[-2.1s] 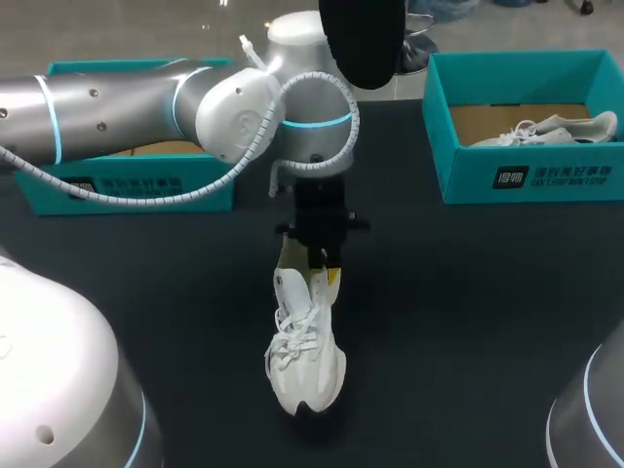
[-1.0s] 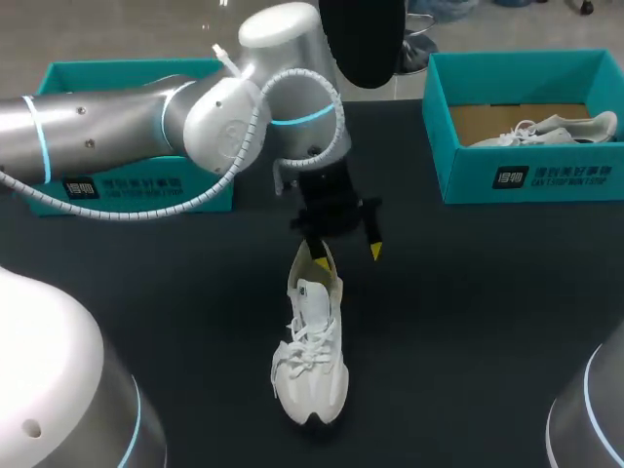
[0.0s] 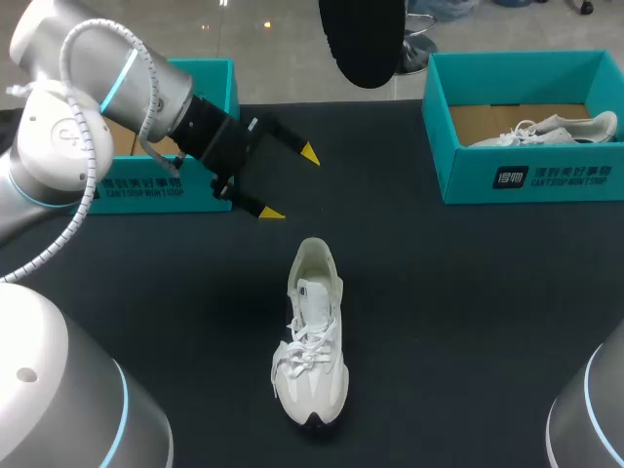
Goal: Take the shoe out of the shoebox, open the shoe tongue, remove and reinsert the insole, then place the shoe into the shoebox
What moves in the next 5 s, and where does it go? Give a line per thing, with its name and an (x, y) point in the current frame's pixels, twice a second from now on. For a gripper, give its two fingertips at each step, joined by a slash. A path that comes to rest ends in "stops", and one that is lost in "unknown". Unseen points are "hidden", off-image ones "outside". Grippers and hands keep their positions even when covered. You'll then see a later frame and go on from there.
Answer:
black and blue insole: (362, 8) (362, 8) (362, 8) (362, 8) (367, 20) (374, 76) (372, 122) (360, 145) (330, 146) (319, 148) (315, 152)
robot's left gripper: (315, 166)/(283, 213) (306, 151)/(293, 205) (290, 134)/(295, 186) (309, 109)/(315, 160) (312, 103)/(317, 152) (311, 111)/(314, 158) (312, 115)/(314, 160) (306, 112)/(309, 157) (305, 115)/(310, 159) (307, 126)/(311, 151) (308, 139)/(308, 142)
robot's right gripper: outside outside outside outside outside outside (379, 50)/(379, 50) (372, 71)/(373, 71) (337, 79)/(337, 80) (321, 77)/(321, 77) (320, 74)/(324, 81)

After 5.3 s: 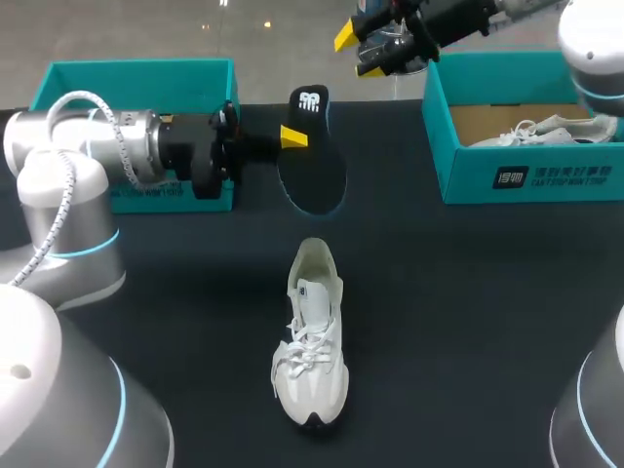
black and blue insole: (312, 154) (321, 162) (327, 162) (328, 161) (330, 161) (325, 160) (316, 155) (309, 151) (304, 149) (299, 148) (297, 145)
robot's left gripper: (306, 143)/(306, 146) (315, 150)/(315, 153) (321, 151)/(320, 154) (321, 150)/(321, 153) (324, 150)/(323, 153) (319, 144)/(319, 148) (306, 151)/(306, 155) (303, 150)/(303, 154) (309, 150)/(308, 153) (293, 157)/(292, 159) (290, 154)/(289, 155)
robot's right gripper: (337, 47)/(355, 68) outside/(403, 8) (347, 38)/(393, 16) (349, 49)/(398, 17) (348, 47)/(395, 23) stops

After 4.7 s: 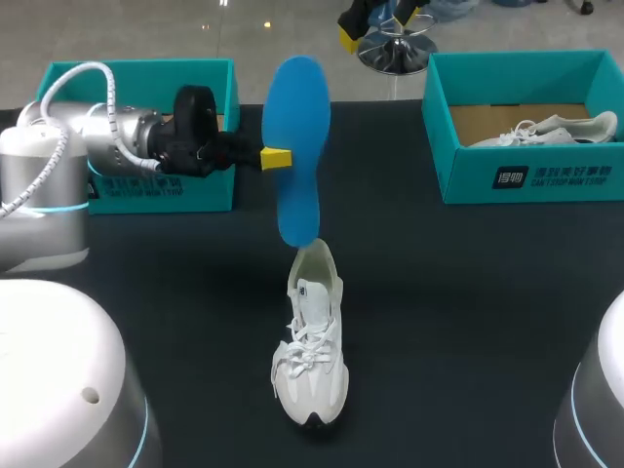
black and blue insole: (297, 147) (297, 143) (299, 140) (305, 141) (311, 141) (311, 141) (313, 123) (309, 123) (302, 121) (299, 128) (295, 132)
robot's left gripper: (291, 155)/(290, 157) (291, 153)/(289, 154) (292, 144)/(291, 144) (297, 137)/(297, 134) (306, 133)/(306, 130) (307, 133)/(307, 130) (312, 116)/(312, 114) (302, 126)/(302, 126) (294, 135)/(294, 137) (294, 139)/(294, 140) (277, 127)/(277, 130)

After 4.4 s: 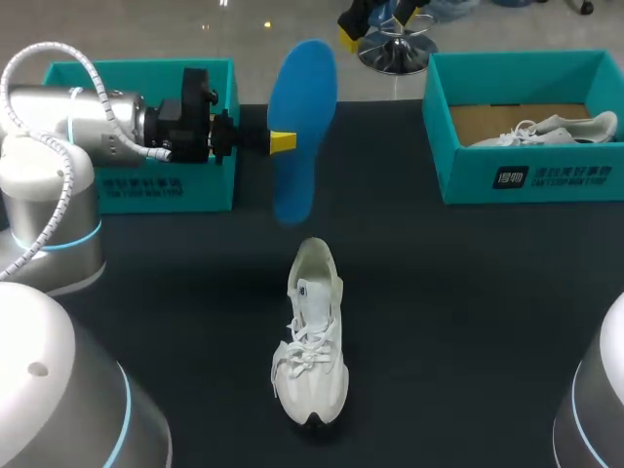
black and blue insole: (300, 128) (296, 131) (291, 135) (289, 139) (283, 152) (275, 173) (273, 180) (274, 174) (264, 166) (268, 147) (272, 138)
robot's left gripper: (294, 139)/(294, 140) (282, 119)/(282, 122) (281, 146)/(281, 150) (283, 147)/(282, 151) (287, 150)/(287, 155) (270, 170)/(270, 174) (269, 175)/(269, 179) (272, 163)/(272, 167) (259, 159)/(259, 162) (263, 139)/(263, 141) (268, 130)/(268, 132)

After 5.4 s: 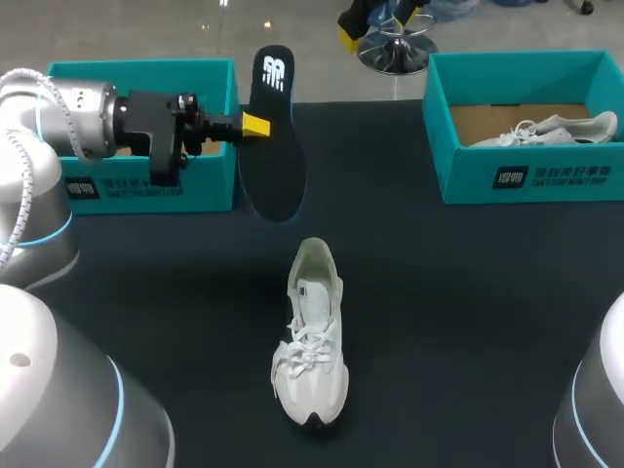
black and blue insole: (273, 137) (273, 137) (273, 137) (273, 137) (273, 137) (273, 137) (273, 137) (273, 137) (274, 138) (281, 142) (294, 143)
robot's left gripper: (268, 130)/(268, 132) (268, 130)/(267, 132) (267, 130)/(267, 132) (267, 130)/(267, 132) (267, 130)/(267, 132) (267, 130)/(267, 132) (267, 130)/(267, 132) (267, 130)/(267, 132) (267, 130)/(267, 132) (267, 128)/(267, 137) (228, 122)/(217, 169)
robot's right gripper: (349, 48)/(396, 23) (344, 41)/(391, 19) (335, 62)/(381, 69) (347, 87)/(383, 115) (324, 98)/(345, 128) (292, 113)/(312, 140) (275, 124)/(293, 151) (281, 137)/(287, 147) (279, 142)/(280, 144) (284, 144)/(285, 146) (318, 146)/(319, 147)

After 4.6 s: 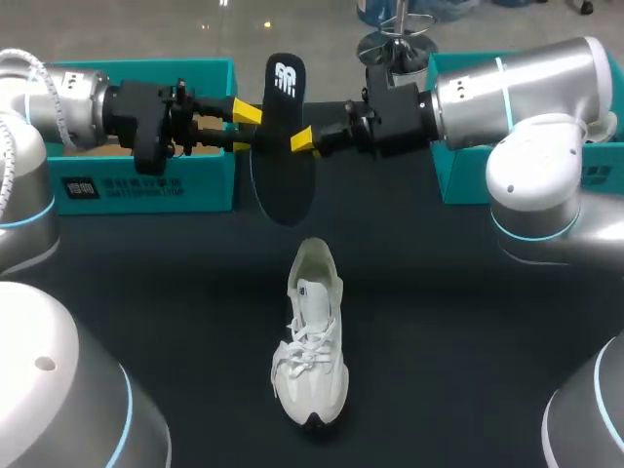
black and blue insole: (283, 142) (297, 143) (310, 143) (316, 143) (316, 143) (316, 143) (316, 143) (316, 143) (316, 143) (318, 158) (320, 192)
robot's left gripper: (260, 120)/(259, 137) (227, 120)/(212, 170) (229, 114)/(211, 163) (221, 140)/(192, 193) (193, 175)/(160, 225) (203, 167)/(170, 214) (182, 184)/(154, 228) (159, 186)/(141, 228) stops
robot's right gripper: (290, 146)/(291, 147) (322, 147)/(323, 148) (322, 146)/(323, 147) (322, 146)/(323, 147) (322, 146)/(323, 147) (322, 146)/(323, 147) (322, 146)/(323, 147) (322, 146)/(323, 147) (323, 146)/(324, 147) (325, 160)/(326, 160) (325, 195)/(326, 196)

